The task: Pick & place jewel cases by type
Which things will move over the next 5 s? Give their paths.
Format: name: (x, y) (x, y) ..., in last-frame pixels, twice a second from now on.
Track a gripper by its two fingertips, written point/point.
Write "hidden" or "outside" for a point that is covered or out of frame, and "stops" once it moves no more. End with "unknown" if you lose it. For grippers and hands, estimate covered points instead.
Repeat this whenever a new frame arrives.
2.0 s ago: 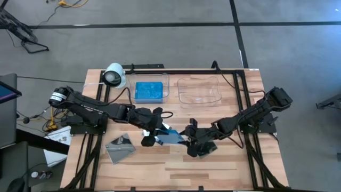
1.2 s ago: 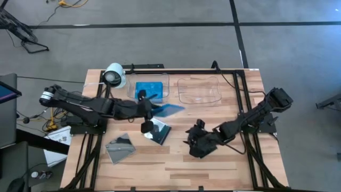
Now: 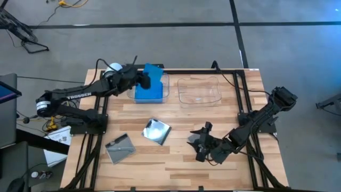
blue jewel case: (152, 74) (152, 78) (151, 79) (154, 83) (154, 88) (152, 92) stops
robot's left gripper: (147, 71)/(149, 72) (147, 76)/(148, 76) (146, 77)/(148, 78) (152, 79)/(153, 79) (146, 81)/(150, 82) (143, 80)/(148, 82) (149, 92)/(152, 97) (150, 125)/(150, 132) (169, 142)/(169, 149) (178, 139)/(179, 146) (182, 147)/(182, 154)
robot's right gripper: (187, 142)/(190, 132) (188, 142)/(190, 132) (188, 142)/(190, 132) (188, 142)/(191, 132) (188, 142)/(191, 132) (188, 142)/(191, 132) (189, 142)/(192, 132) (189, 142)/(191, 134) (213, 137)/(218, 130) (218, 139)/(222, 134) (215, 148)/(218, 144)

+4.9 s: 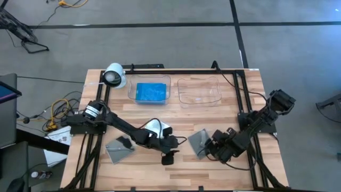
black jewel case: (202, 144) (196, 148) (194, 146) (193, 143) (192, 141) (193, 140) (193, 140) (193, 140) (192, 141) (191, 142) (189, 140)
robot's left gripper: (181, 145)/(181, 152) (185, 150)/(185, 156) (182, 147)/(182, 153) (183, 151)/(182, 158) (182, 136)/(182, 142) (179, 128)/(179, 131) (181, 130)/(180, 131) (180, 134)/(180, 134) (178, 139)/(178, 140) (176, 145)/(176, 145) (173, 153)/(173, 153)
robot's right gripper: (216, 145)/(219, 141) (205, 158)/(207, 155) (203, 159)/(204, 155) (202, 146)/(204, 143) (207, 149)/(209, 145) (204, 162)/(206, 158) (200, 162)/(201, 158) (202, 152)/(202, 152) (201, 148)/(201, 148) (201, 145)/(201, 145) (201, 138)/(201, 138)

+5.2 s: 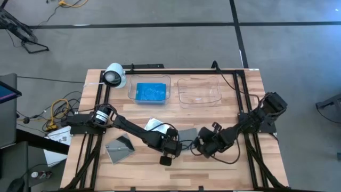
robot's left gripper: (172, 152)/(172, 152) (172, 150)/(172, 150) (172, 147)/(172, 147) (173, 145)/(173, 146) (174, 144)/(174, 144) (176, 143)/(176, 143) (173, 145)/(173, 145) (175, 145)/(175, 145) stops
robot's right gripper: (202, 136)/(202, 136) (204, 138)/(205, 137) (201, 138)/(204, 136) (200, 141)/(204, 138) (194, 142)/(198, 140) (196, 143)/(199, 141) (196, 144)/(199, 142) (201, 145)/(205, 142) (199, 144)/(203, 142) (199, 144)/(202, 142) (199, 141)/(201, 138)

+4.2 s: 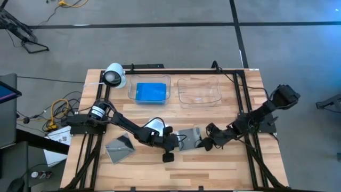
black jewel case: (189, 139) (188, 138) (188, 136) (188, 135) (188, 133) (188, 136) (190, 135) (190, 131) (191, 124) (196, 110) (201, 96)
robot's right gripper: (199, 145)/(202, 142) (200, 144)/(202, 141) (198, 140)/(199, 136) (197, 138)/(199, 135) (196, 135)/(197, 133) (199, 140)/(199, 139) (201, 139)/(201, 138) (201, 136)/(201, 136) (201, 131)/(201, 131) (206, 120)/(206, 119) (210, 104)/(210, 104)

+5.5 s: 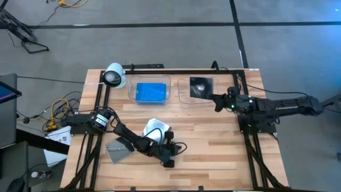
black jewel case: (201, 88) (200, 88) (199, 89) (197, 89) (194, 91) (193, 92) (193, 92) (193, 93) (193, 94) stops
robot's right gripper: (209, 96)/(210, 95) (209, 93)/(210, 92) (207, 93)/(208, 93) (204, 95)/(205, 94) (200, 94)/(201, 94) (200, 95)/(200, 95) (199, 97)/(200, 97) (199, 96)/(201, 96) (198, 97)/(202, 96) (200, 93)/(205, 92) (195, 100)/(199, 96)

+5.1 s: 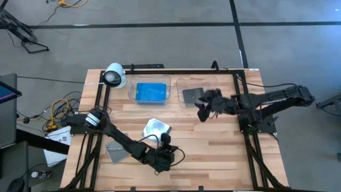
shiny black jewel case: (157, 131) (157, 131) (157, 131) (158, 132) (160, 132) (164, 133) (168, 135) (170, 136) (171, 136) (172, 139) (172, 139)
robot's left gripper: (179, 149)/(179, 149) (163, 140)/(163, 140) (142, 130)/(142, 130) (142, 127)/(142, 127) (150, 130)/(150, 130) (160, 140)/(160, 140) stops
robot's right gripper: (195, 104)/(198, 99) (182, 126)/(184, 119) (174, 138)/(176, 133) (176, 138)/(178, 134) (182, 140)/(184, 136) (189, 145)/(191, 141) (183, 140)/(186, 137) (183, 137)/(185, 134) (181, 141)/(183, 138) stops

